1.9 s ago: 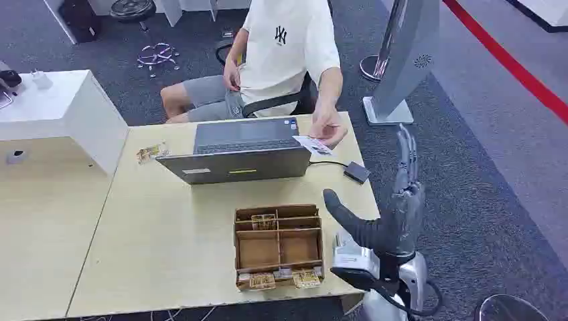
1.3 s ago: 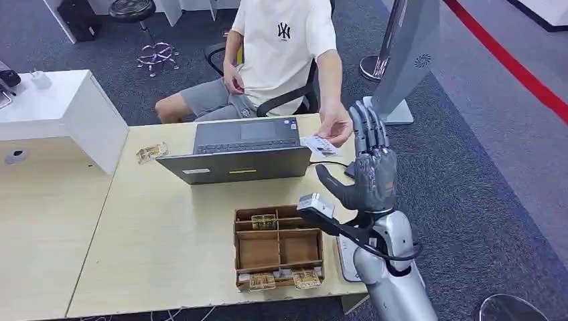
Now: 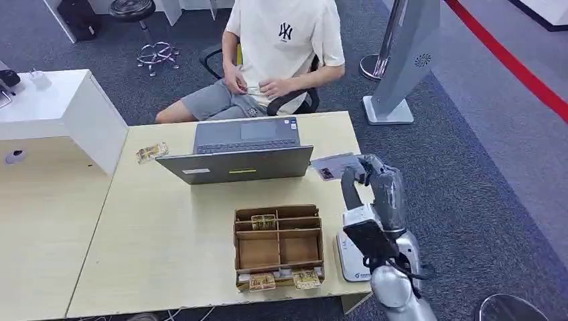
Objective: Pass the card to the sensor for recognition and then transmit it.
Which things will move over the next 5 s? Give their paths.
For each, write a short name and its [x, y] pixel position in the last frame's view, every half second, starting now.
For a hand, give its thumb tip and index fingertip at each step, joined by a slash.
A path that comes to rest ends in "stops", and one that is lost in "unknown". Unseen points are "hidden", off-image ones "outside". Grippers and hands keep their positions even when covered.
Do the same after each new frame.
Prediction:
white ID card: [337, 167] [368, 207] [407, 231] [388, 243] [370, 245] [372, 248] [372, 252] [369, 254] [368, 254] [368, 254] [387, 237]
robot hand: [349, 170]/[358, 161] [382, 213]/[397, 203] [418, 236]/[430, 230] [397, 247]/[407, 239] [380, 247]/[389, 238] [380, 252]/[390, 241] [380, 256]/[389, 244] [377, 258]/[387, 246] [375, 258]/[386, 245] [375, 257]/[386, 244] [396, 243]/[407, 232]
human hand on the left: [246, 86]/[243, 93] [247, 87]/[244, 93] [243, 81]/[239, 88] [234, 80]/[231, 86] [240, 83]/[237, 90] [244, 86]/[240, 92] [243, 85]/[239, 92] [238, 82]/[233, 89] [236, 82]/[231, 88] [240, 85]/[236, 91] [243, 87]/[239, 93]
human hand on the right: [261, 84]/[260, 90] [255, 96]/[253, 104] [237, 95]/[236, 106] [226, 92]/[225, 101] [241, 97]/[241, 107] [248, 97]/[246, 107] [246, 97]/[245, 107] [234, 97]/[233, 107] [226, 95]/[226, 104] [237, 96]/[236, 106] [244, 98]/[242, 108]

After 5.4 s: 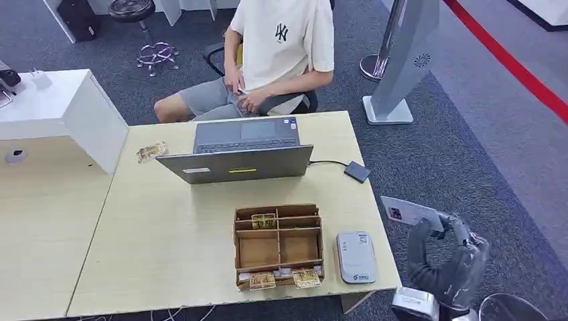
white ID card: [412, 214] [328, 173] [288, 123] hidden hidden [224, 74] [230, 75] [228, 75] [226, 74] [221, 70] [222, 71]
robot hand: [423, 223]/[435, 215] [340, 180]/[341, 171] [297, 129]/[296, 118] [289, 136]/[286, 106] [287, 158]/[281, 104] [280, 216]/[303, 168] [295, 221]/[297, 200] [295, 226]/[299, 212] [295, 231]/[301, 224] [291, 238]/[294, 221] [289, 242]/[290, 217]
human hand on the left: [243, 86]/[239, 93] [233, 76]/[228, 85] [240, 85]/[236, 92] [233, 80]/[227, 87] [222, 70]/[213, 78] [231, 71]/[222, 78] [234, 73]/[225, 80] [233, 71]/[223, 79] [231, 70]/[221, 78] [225, 65]/[215, 71] [224, 65]/[215, 71]
human hand on the right: [241, 98]/[240, 107] [225, 71]/[219, 81] [268, 104]/[256, 119] [253, 95]/[242, 107] [220, 73]/[211, 77] [225, 74]/[215, 80] [233, 73]/[223, 82] [230, 72]/[221, 82] [228, 71]/[219, 82] [223, 68]/[216, 79] [224, 68]/[218, 79]

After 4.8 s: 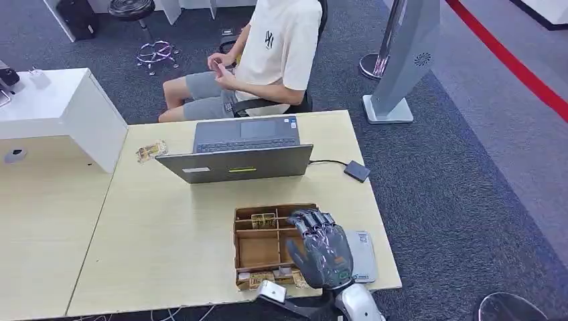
white ID card: [217, 67] [228, 77] [236, 79] [227, 75] [223, 69] [222, 66] [223, 67] [225, 67] [222, 67] [218, 64] [209, 59]
yellow patterned card: hidden hidden hidden [311, 230] [314, 227] [325, 210] [326, 187] [288, 150] [259, 109] [257, 98] [211, 58]
robot hand: [289, 242]/[290, 219] [289, 242]/[289, 214] [301, 240]/[301, 216] [312, 233]/[313, 223] [313, 231]/[315, 221] [336, 215]/[342, 205] [342, 193]/[349, 182] [297, 160]/[299, 148] [264, 125]/[261, 107] [272, 126]/[264, 94] [275, 137]/[260, 81]
human hand on the left: [221, 61]/[212, 67] [229, 71]/[219, 77] [237, 75]/[228, 86] [230, 71]/[219, 81] [226, 65]/[217, 74] [224, 61]/[215, 69] [226, 63]/[215, 71] [230, 66]/[219, 74] [229, 66]/[218, 73] [224, 64]/[211, 71] [218, 58]/[208, 63]
human hand on the right: [220, 66]/[215, 77] [229, 71]/[223, 82] [239, 72]/[233, 86] [231, 70]/[224, 82] [228, 65]/[218, 75] [227, 61]/[217, 73] [231, 65]/[221, 76] [248, 74]/[240, 87] [267, 79]/[262, 98] [262, 87]/[251, 97] [213, 58]/[201, 57]

